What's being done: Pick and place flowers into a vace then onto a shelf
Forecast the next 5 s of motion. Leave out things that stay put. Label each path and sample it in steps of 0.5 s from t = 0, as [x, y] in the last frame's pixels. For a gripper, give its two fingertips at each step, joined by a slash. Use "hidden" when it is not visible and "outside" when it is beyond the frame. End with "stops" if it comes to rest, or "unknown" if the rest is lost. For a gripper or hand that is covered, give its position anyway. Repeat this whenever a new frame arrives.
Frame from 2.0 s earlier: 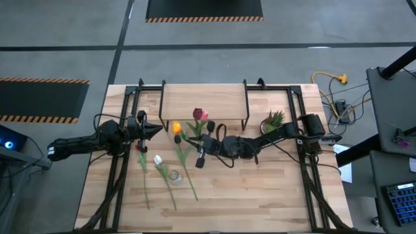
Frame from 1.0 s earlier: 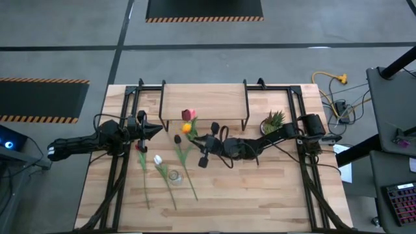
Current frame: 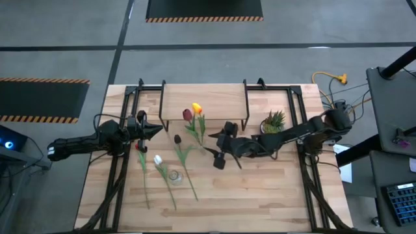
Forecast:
robot's left gripper: [162, 127]/[162, 128] [162, 127]/[162, 128] [162, 127]/[162, 128] [162, 127]/[162, 128] [162, 128]/[162, 128] [163, 127]/[163, 128] [162, 125]/[162, 129] [157, 118]/[157, 121] [155, 128]/[159, 129] [149, 143]/[155, 143] [146, 155]/[152, 156]
robot's right gripper: [204, 147]/[208, 136] [222, 159]/[224, 148] [237, 143]/[237, 139] [250, 130]/[250, 130] [259, 128]/[259, 128] [264, 123]/[264, 123] [269, 117]/[269, 117] [274, 108]/[274, 108] stops

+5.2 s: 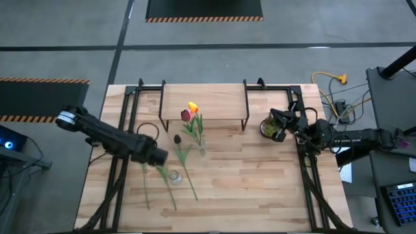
red tulip: [144, 171] [144, 171] [142, 172] [140, 172] [138, 173] [143, 166] [155, 148] [165, 131] [170, 134] [173, 137] [172, 143]
clear glass vase: [175, 177] [175, 177] [175, 177] [175, 177] [175, 177] [175, 177] [175, 177] [175, 177] [175, 177] [173, 186] [172, 189]
robot's left gripper: [144, 160]/[150, 161] [141, 164]/[147, 165] [142, 165]/[148, 166] [142, 166]/[146, 166] [143, 166]/[143, 166] [147, 159]/[147, 159] [158, 143]/[158, 144] [162, 128]/[162, 128] [171, 132]/[171, 132] [175, 143]/[175, 143] [173, 143]/[173, 143]

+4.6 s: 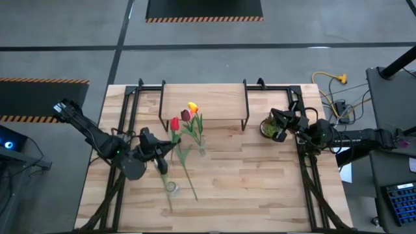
red tulip: [174, 138] [172, 144] [172, 155] [171, 156] [170, 159] [171, 167] [173, 170] [174, 171] [174, 171] [180, 168] [183, 163]
robot's left gripper: [175, 142]/[175, 142] [172, 146]/[172, 146] [174, 156]/[174, 156] [173, 156]/[173, 156] [171, 163]/[171, 163] [173, 170]/[173, 170] [175, 171]/[175, 171] [177, 173]/[177, 173] [177, 171]/[177, 171] [177, 170]/[178, 174] [173, 169]/[174, 179]

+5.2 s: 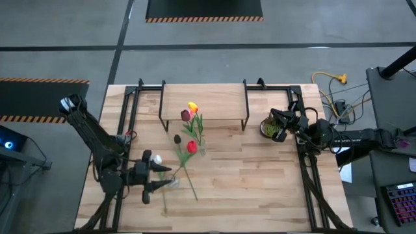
robot's left gripper: [171, 171]/[171, 180] [168, 169]/[169, 177] [166, 166]/[167, 174] [167, 168]/[165, 179] [154, 114]/[159, 121] [154, 125]/[158, 129] [155, 145]/[160, 147] [153, 159]/[160, 161] [155, 162]/[162, 163] [157, 167]/[164, 168] [157, 168]/[164, 169]

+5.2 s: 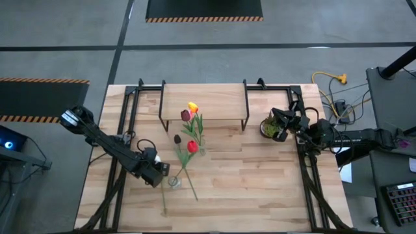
white tulip: [161, 181] [159, 181] [153, 177] [148, 174] [156, 150] [163, 142] [170, 145] [175, 152] [177, 156] [177, 161] [177, 167]
robot's left gripper: [155, 168]/[162, 169] [155, 168]/[159, 169] [155, 169]/[155, 169] [156, 159]/[156, 159] [160, 136]/[160, 136] [168, 131]/[168, 131] [173, 137]/[173, 137] [179, 143]/[179, 143] [182, 148]/[182, 148] [182, 153]/[182, 153] [181, 161]/[181, 161]

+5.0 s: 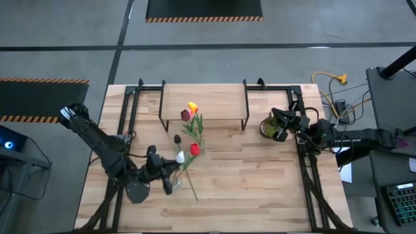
robot's left gripper: [181, 161]/[181, 161] [180, 165]/[180, 165] [179, 164]/[180, 167] [174, 157]/[176, 165] [172, 171]/[172, 180] [161, 157]/[163, 165] [160, 141]/[164, 146] [160, 136]/[165, 139] [165, 135]/[170, 137] [168, 139]/[173, 141] [173, 142]/[178, 144]

